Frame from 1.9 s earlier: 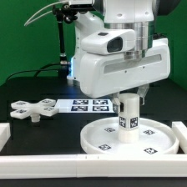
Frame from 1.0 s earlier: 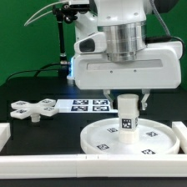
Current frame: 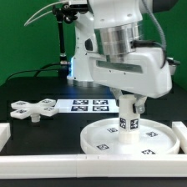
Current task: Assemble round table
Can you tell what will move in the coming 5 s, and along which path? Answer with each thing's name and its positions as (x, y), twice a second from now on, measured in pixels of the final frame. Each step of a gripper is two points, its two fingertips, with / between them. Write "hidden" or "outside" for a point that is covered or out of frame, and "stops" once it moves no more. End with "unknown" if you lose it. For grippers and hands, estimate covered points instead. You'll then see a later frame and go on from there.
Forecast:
gripper: (124, 108)/(136, 112) (131, 108)/(132, 113) (132, 108)/(132, 115) (126, 109)/(137, 114) (120, 110)/(146, 112) (117, 112)/(150, 110) (118, 115)/(150, 109) (122, 115)/(147, 109) (126, 117)/(139, 110) (136, 117)/(132, 110) (140, 117)/(125, 111)

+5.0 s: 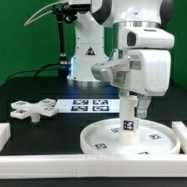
white round tabletop: (130, 141) (130, 141) (130, 142) (128, 141) stops
white cylindrical table leg: (130, 116) (130, 116) (130, 116) (128, 115) (128, 115) (125, 116) (126, 116) stops
gripper: (140, 117)/(125, 111) (135, 117)/(121, 112) (131, 117)/(121, 113) (122, 117)/(122, 111) (119, 117)/(126, 112) (113, 116)/(130, 111) (116, 115)/(134, 112) (111, 115)/(140, 111) (99, 99)/(129, 95) (99, 99)/(128, 95) (74, 98)/(102, 95)

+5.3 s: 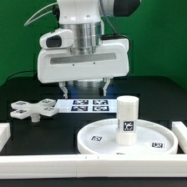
gripper: (71, 99)/(99, 96) (43, 102)/(71, 99) (34, 102)/(61, 100) (17, 102)/(44, 99) (16, 104)/(43, 101) (18, 105)/(45, 103) (19, 106)/(46, 103) (20, 107)/(46, 104) (21, 109)/(47, 106) (21, 110)/(47, 107) (24, 111)/(45, 108)

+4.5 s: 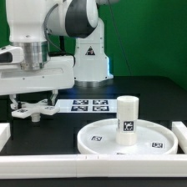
white cross-shaped table base: (35, 109) (35, 109) (42, 104) (65, 95) (88, 87) (97, 81) (112, 74) (122, 80) (126, 83) (127, 85) (127, 87)
gripper: (21, 110)/(47, 107) (24, 111)/(45, 108) (27, 110)/(45, 107) (59, 92)/(78, 90) (75, 92)/(94, 90) (90, 78)/(110, 75) (100, 75)/(121, 72) (112, 82)/(133, 78) (114, 85)/(134, 82) (118, 86)/(138, 83) (115, 85)/(135, 82)

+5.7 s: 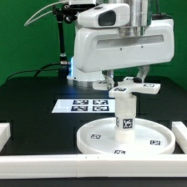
white round tabletop: (126, 139) (124, 139) (122, 139) (123, 140) (126, 140) (129, 141) stops
white cylindrical table leg: (126, 114) (123, 114) (122, 114) (123, 114) (126, 115) (129, 115) stops
white cross-shaped table base: (126, 89) (124, 93) (122, 94) (123, 94) (126, 94) (129, 94) (131, 95) stops
gripper: (116, 92)/(135, 88) (114, 95)/(133, 92) (113, 96)/(132, 92) (113, 96)/(132, 92) (113, 95)/(135, 94) (119, 94)/(140, 95) (123, 94)/(140, 96) (128, 93)/(135, 97) (133, 93)/(128, 98) (136, 92)/(124, 99) (139, 82)/(126, 90)

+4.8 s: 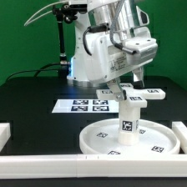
gripper: (138, 90)/(124, 98) (139, 80)/(127, 87) (137, 79)/(145, 85) (134, 82)/(154, 84) (128, 84)/(161, 81) (128, 85)/(162, 80) (123, 87)/(149, 80) (123, 89)/(143, 81) (120, 94)/(141, 86) (120, 97)/(141, 88) (120, 100)/(140, 91)

